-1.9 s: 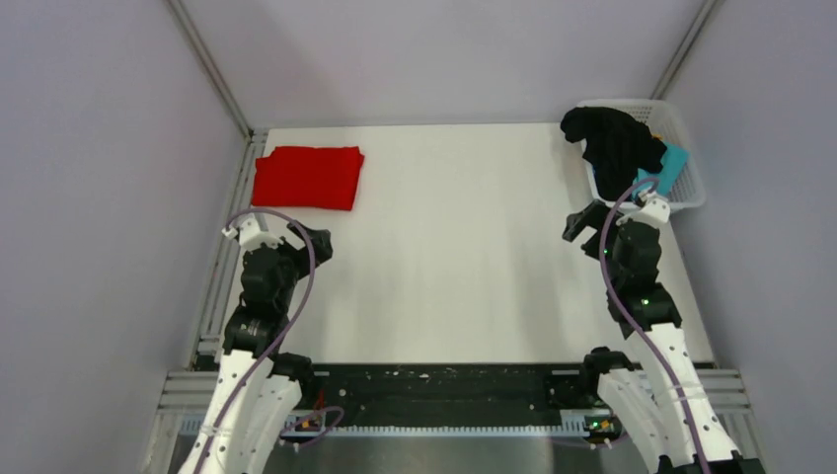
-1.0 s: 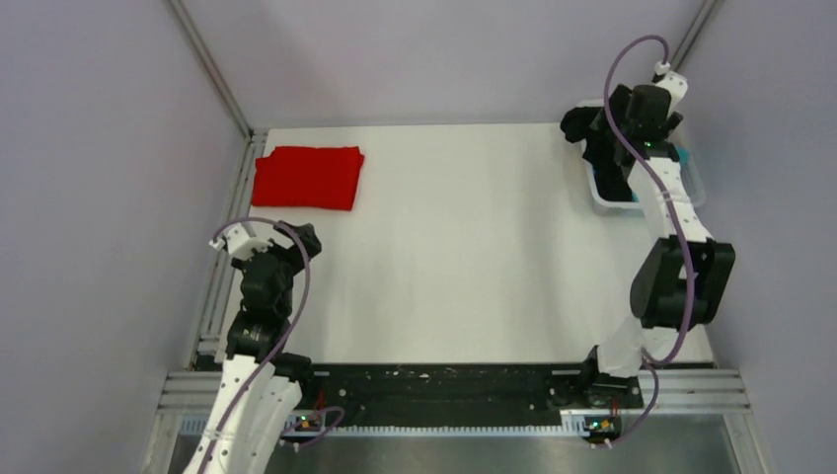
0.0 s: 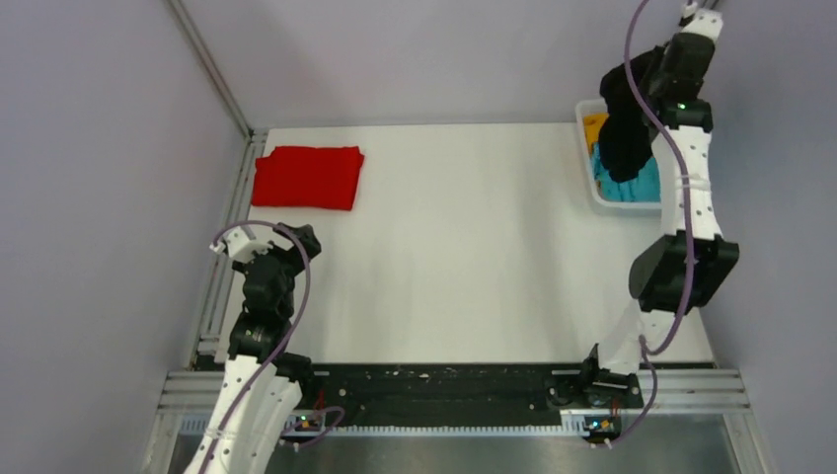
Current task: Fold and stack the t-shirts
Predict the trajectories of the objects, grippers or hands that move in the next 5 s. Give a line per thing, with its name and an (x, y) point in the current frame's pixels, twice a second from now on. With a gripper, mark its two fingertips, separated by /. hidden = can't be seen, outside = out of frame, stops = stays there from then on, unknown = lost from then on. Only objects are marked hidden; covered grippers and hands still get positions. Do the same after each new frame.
black t-shirt: (630, 115) (561, 161) (491, 206) (464, 247) (469, 255) (473, 262) (471, 263) (469, 263) (468, 262) (491, 215) (499, 197)
robot's left gripper: (280, 249)/(307, 226) (281, 250)/(309, 227) (300, 246)/(327, 229) (338, 252)/(362, 239) (383, 257)/(411, 245) (412, 243)/(431, 236) (417, 250)/(417, 250) (415, 252)/(415, 252) (412, 251)/(412, 251) (394, 183)/(395, 183) (328, 165)/(328, 165)
robot's right gripper: (653, 78)/(655, 78) (672, 30)/(675, 31) (476, 121)/(477, 120) (463, 225)/(499, 210) (494, 249)/(533, 244) (501, 260)/(539, 260) (512, 282)/(543, 287) (509, 269)/(532, 277) (521, 265)/(522, 266) (549, 181)/(549, 181) (583, 159)/(584, 158)

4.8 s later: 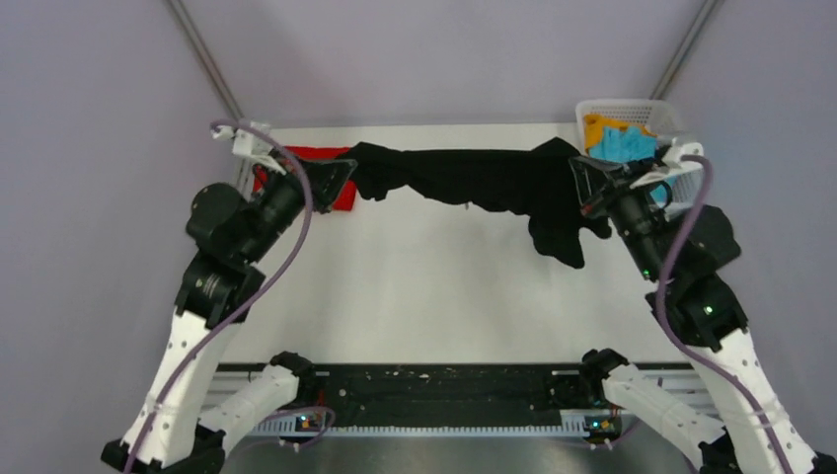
black t-shirt: (501, 187) (495, 216) (489, 244) (487, 258) (487, 258) (484, 259) (470, 257) (451, 229) (433, 176) (440, 228) (440, 276)
robot's left gripper: (352, 158)/(352, 158) (331, 170)/(331, 170) (348, 235)/(349, 235) (346, 236)/(346, 236) (346, 245)/(346, 245) (345, 248)/(345, 248) (336, 246)/(336, 246) (307, 189)/(307, 189) (224, 140)/(224, 140) (163, 153)/(164, 153) (252, 132)/(252, 132)
robot's right gripper: (575, 153)/(576, 153) (557, 172)/(557, 171) (474, 216)/(493, 212) (493, 232)/(529, 232) (481, 337)/(517, 331) (494, 325)/(513, 325) (500, 301)/(501, 301) (554, 183)/(555, 183) (629, 117)/(630, 117) (696, 138)/(697, 137) (620, 157)/(621, 157)

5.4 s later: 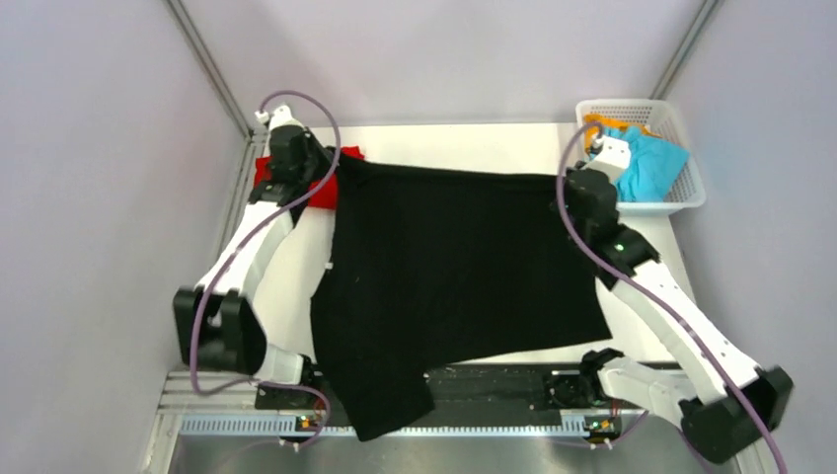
black t-shirt: (442, 276) (452, 267) (452, 267) (452, 267) (452, 267) (452, 267) (453, 266) (458, 259) (458, 259) (466, 266) (474, 273)
robot's left gripper: (329, 154)/(329, 154) (344, 123)/(372, 109) (354, 154)/(383, 141) (375, 175)/(399, 158) (382, 173)/(404, 154) (378, 192)/(402, 173) (381, 183)/(405, 165) (407, 133)/(425, 112) (389, 130)/(416, 115) (367, 232)/(396, 217) (420, 276)/(451, 270)
robot's right gripper: (568, 181)/(569, 182) (547, 148)/(568, 155) (514, 166)/(549, 172) (498, 204)/(532, 209) (501, 206)/(535, 211) (502, 216)/(536, 221) (501, 222)/(535, 227) (503, 227)/(537, 232) (500, 224)/(534, 228) (473, 239)/(506, 242) (509, 260)/(541, 271)

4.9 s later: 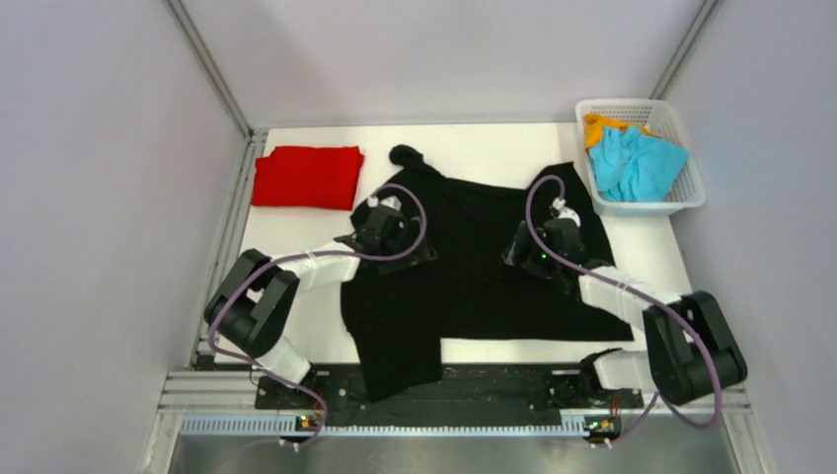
robot's left gripper: (406, 266)/(436, 257) (406, 241)/(440, 233) (392, 226)/(420, 211) (359, 228)/(383, 206) (353, 221)/(378, 201) (381, 196)/(405, 178) (407, 147)/(428, 132) (389, 145)/(419, 136) (383, 197)/(411, 186) (381, 205)/(408, 193) (379, 206)/(405, 193)
robot's right gripper: (505, 255)/(537, 266) (513, 268)/(547, 278) (505, 238)/(538, 247) (506, 240)/(540, 248) (490, 211)/(522, 215) (473, 215)/(505, 217) (482, 214)/(513, 218) (488, 202)/(521, 207) (465, 173)/(494, 177) (405, 164)/(425, 155) (419, 160)/(419, 159)

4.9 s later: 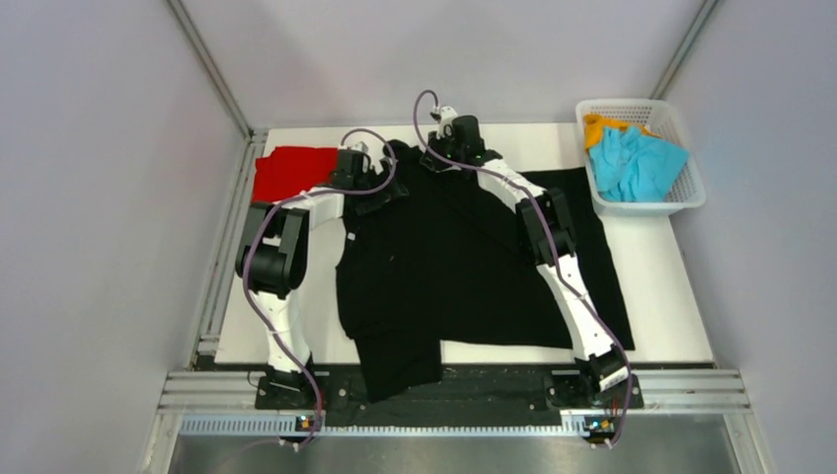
black t-shirt: (469, 267) (469, 266) (469, 265) (469, 264) (469, 258) (468, 239) (468, 230) stops
robot's left gripper: (380, 206)/(406, 193) (377, 207)/(402, 194) (372, 210)/(398, 195) (372, 194)/(398, 179) (382, 188)/(407, 173) (383, 168)/(404, 151) (388, 156)/(408, 137) (388, 169)/(419, 159) (395, 304)/(430, 309) (374, 362)/(403, 370) (394, 366)/(394, 366)
robot's right gripper: (418, 162)/(420, 162) (436, 157)/(438, 157) (438, 148)/(466, 146) (500, 162)/(532, 167) (507, 161)/(536, 170) (510, 133)/(535, 147) (507, 139)/(535, 149) (514, 167)/(551, 174) (537, 225)/(571, 238) (542, 236)/(577, 251) (542, 237)/(578, 251)

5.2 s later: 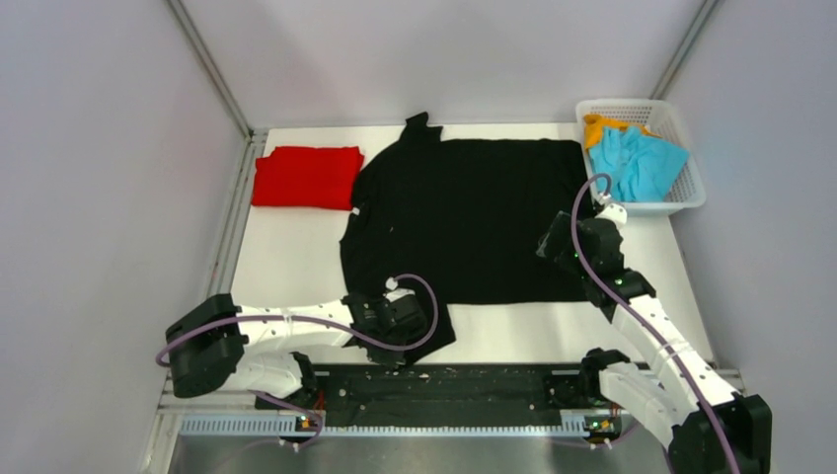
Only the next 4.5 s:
black t-shirt: (468, 230) (469, 228) (469, 227) (469, 227) (469, 228) (465, 232) (464, 234) (468, 221) (472, 208) (473, 201)
robot's left gripper: (396, 363)/(396, 363) (411, 324)/(411, 324) (400, 314)/(400, 314) (395, 316)/(395, 316) (386, 328)/(386, 328) (387, 361)/(387, 361) (390, 345)/(390, 345) (394, 256)/(394, 256) (388, 196)/(388, 196) (394, 172)/(394, 172)
robot's right gripper: (543, 239)/(579, 254) (591, 256)/(620, 284) (588, 287)/(608, 313) (593, 284)/(603, 298) (601, 284)/(601, 284) (596, 291)/(596, 291) (593, 294)/(593, 295) (595, 258)/(595, 258) (593, 225)/(593, 226) (591, 218)/(591, 219)

